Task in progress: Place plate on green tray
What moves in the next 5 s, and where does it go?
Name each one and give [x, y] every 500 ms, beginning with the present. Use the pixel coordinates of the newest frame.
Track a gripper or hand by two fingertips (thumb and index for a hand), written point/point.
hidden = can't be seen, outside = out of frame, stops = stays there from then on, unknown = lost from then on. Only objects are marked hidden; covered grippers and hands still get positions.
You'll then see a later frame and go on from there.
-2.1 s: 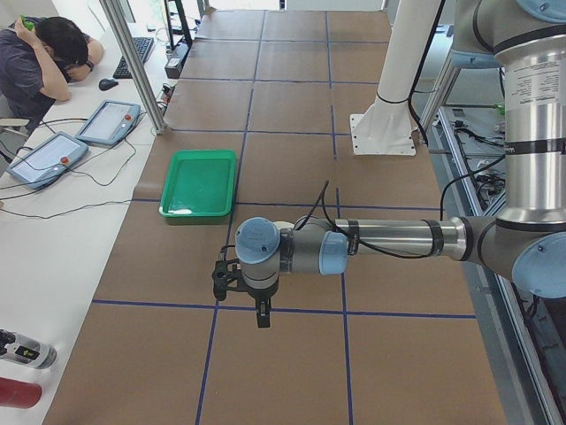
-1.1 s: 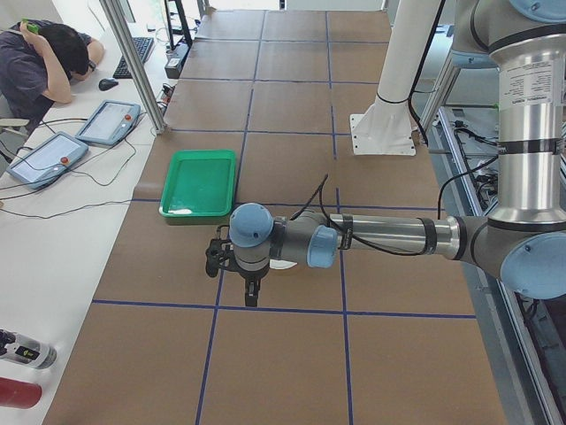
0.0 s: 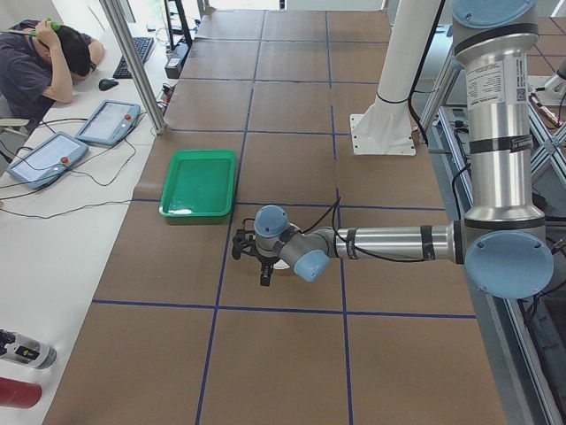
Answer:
white plate with yellow utensil: [280, 245] [280, 245] [280, 245] [281, 245] [283, 243] [285, 241] [285, 235] [281, 223] [265, 208] [229, 189] [212, 182]
black robot gripper: [264, 286]/[265, 276] [264, 283]/[266, 274] [265, 280]/[266, 272] [266, 277]/[268, 268] [269, 275]/[270, 266] [271, 274]/[273, 264] [273, 267]/[274, 257] [271, 249]/[271, 240] [257, 229]/[257, 223] [221, 207]/[221, 202] [206, 200]/[206, 194]
human hand on the left: [47, 27]/[49, 20] [47, 27]/[49, 20] [47, 27]/[50, 20] [47, 27]/[49, 20] [45, 26]/[45, 19] [44, 25]/[42, 18] [43, 25]/[40, 18] stops

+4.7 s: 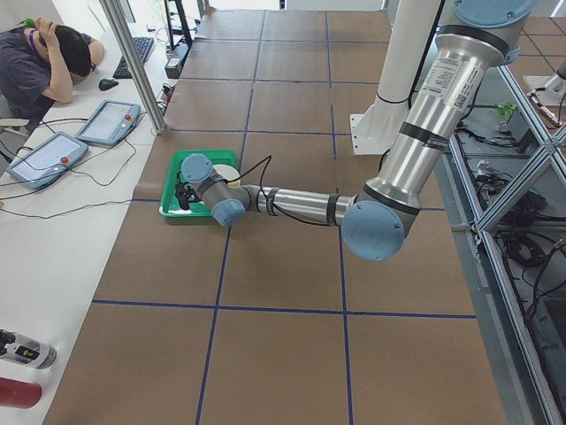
white plate with yellow utensil: [217, 182] [210, 182] [204, 181] [198, 181] stops
black robot gripper: [209, 200]/[209, 195] [204, 200]/[204, 194] [200, 199]/[200, 194] [195, 198]/[195, 193] [195, 199]/[195, 191] [194, 199]/[195, 189] [193, 198]/[194, 189] [191, 197]/[194, 189] [208, 239]/[210, 230] [226, 284]/[227, 274] [240, 315]/[241, 304]
human hand on the left: [38, 27]/[37, 19] [38, 28]/[37, 20] [38, 28]/[37, 20] [38, 28]/[37, 20] [40, 27]/[39, 20] [42, 26]/[42, 19] [42, 26]/[43, 19] [42, 26]/[43, 18] [44, 25]/[45, 16] stops

